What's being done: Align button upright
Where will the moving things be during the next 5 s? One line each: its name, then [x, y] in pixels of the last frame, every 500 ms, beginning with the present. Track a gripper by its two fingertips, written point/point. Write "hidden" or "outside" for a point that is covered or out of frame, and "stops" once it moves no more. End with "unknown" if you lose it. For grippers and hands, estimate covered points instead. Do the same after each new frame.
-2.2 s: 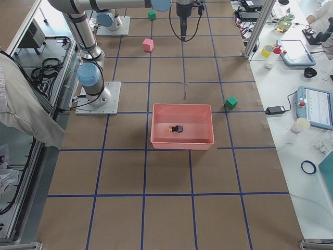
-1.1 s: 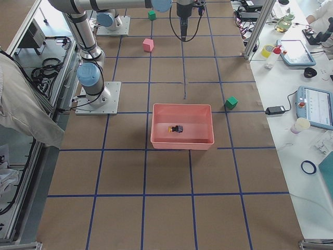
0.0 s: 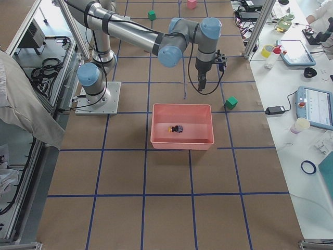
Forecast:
robot's right gripper: [200, 79]/[200, 92] [197, 100]/[197, 113] [191, 105]/[191, 119] [192, 110]/[192, 124] [189, 118]/[189, 131] [185, 121]/[185, 134] [184, 122]/[184, 135] [181, 121]/[181, 134] [180, 121]/[180, 134] stops

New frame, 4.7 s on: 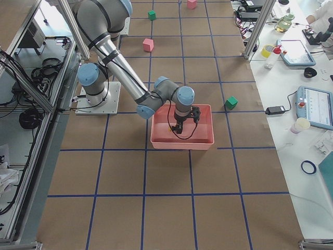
black button with yellow cap: [176, 129] [176, 128] [176, 128] [176, 127] [176, 126] [181, 119] [187, 98] [192, 68] [190, 51] [184, 46] [181, 49]
robot's right gripper: [178, 119]/[178, 132] [179, 120]/[178, 133] [179, 122]/[179, 133] [179, 125]/[179, 131] [179, 124]/[179, 130] [183, 116]/[183, 122] [197, 95]/[198, 101] [200, 68]/[201, 73] [193, 46]/[193, 50] [187, 45]/[186, 49] [183, 49]/[183, 53]

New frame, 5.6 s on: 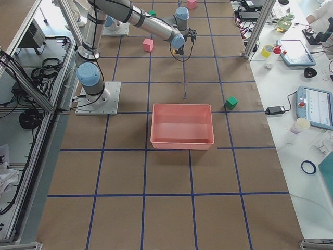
robot's left gripper: outside outside outside outside outside [174, 6]/[176, 13] [175, 22]/[178, 29] [175, 36]/[177, 43] [174, 45]/[175, 53] [173, 49]/[173, 57] [173, 51]/[173, 57]
robot's right gripper: [180, 51]/[180, 55] [179, 51]/[179, 55] [179, 50]/[179, 56] [182, 41]/[182, 51] [189, 36]/[189, 46] [186, 34]/[187, 45] [182, 26]/[184, 37] [182, 26]/[183, 37] [182, 26]/[183, 37] [183, 25]/[183, 36] [182, 23]/[182, 33]

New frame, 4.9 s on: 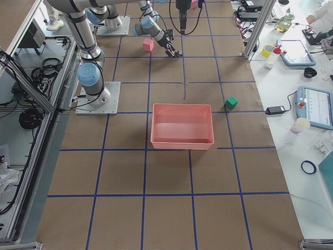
black button with yellow cap: [177, 54] [177, 54] [180, 46] [183, 38] [184, 38] [184, 42] [185, 46] [185, 48] [184, 50] stops
robot's left gripper: [173, 51]/[173, 57] [174, 52]/[174, 55] [178, 46]/[178, 49] [180, 37]/[181, 40] [178, 32]/[180, 35] [177, 37]/[181, 39] [181, 44]/[186, 45] [180, 49]/[185, 50] [180, 50]/[185, 51] [179, 43]/[189, 45] [176, 26]/[186, 29]

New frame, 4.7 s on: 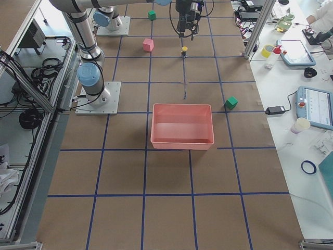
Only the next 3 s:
robot's left gripper: [179, 38]/[190, 40] [173, 20]/[182, 23] outside/[177, 4] outside outside outside outside

